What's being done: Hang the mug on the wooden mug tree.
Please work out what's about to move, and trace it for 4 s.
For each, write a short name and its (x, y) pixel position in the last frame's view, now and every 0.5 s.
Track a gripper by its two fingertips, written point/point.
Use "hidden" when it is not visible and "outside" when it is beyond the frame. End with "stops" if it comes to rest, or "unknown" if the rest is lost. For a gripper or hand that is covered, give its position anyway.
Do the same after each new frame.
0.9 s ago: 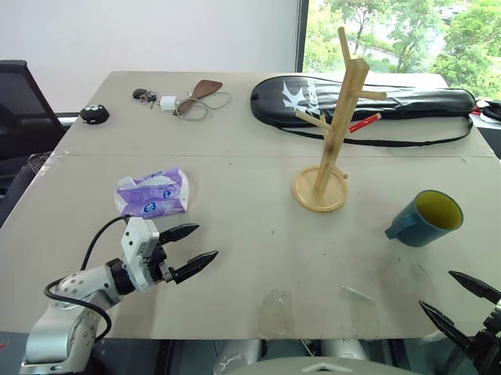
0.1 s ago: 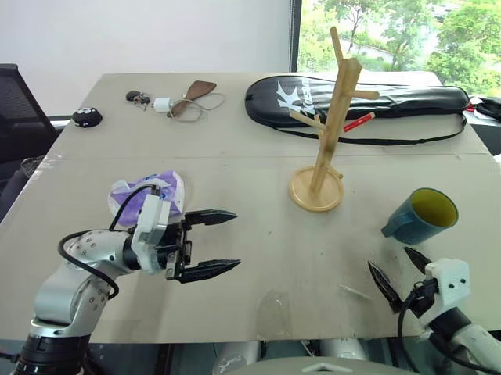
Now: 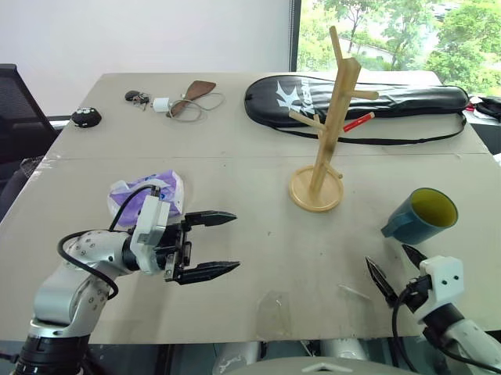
blue mug with yellow interior: (421, 216) (419, 217) (418, 207) (422, 154) (413, 110) (394, 98) (379, 103) (373, 129) (371, 141)
wooden mug tree: (332, 130) (332, 130) (332, 130) (332, 130) (334, 129) (335, 129) (337, 129) (348, 128) (353, 127)
left gripper: (237, 217)/(240, 263) (238, 217)/(242, 265) (239, 215)/(245, 264) (241, 196)/(254, 242) (241, 187)/(260, 234) (225, 182)/(249, 229) (225, 180)/(250, 225) (225, 184)/(251, 230) (225, 187)/(251, 232)
right gripper: (366, 257)/(402, 245) (369, 238)/(394, 233) (377, 218)/(383, 216) (384, 181)/(389, 177) (381, 148)/(384, 144) (370, 140)/(374, 135) (358, 143)/(361, 139) (363, 152)/(369, 128) (374, 153)/(382, 120)

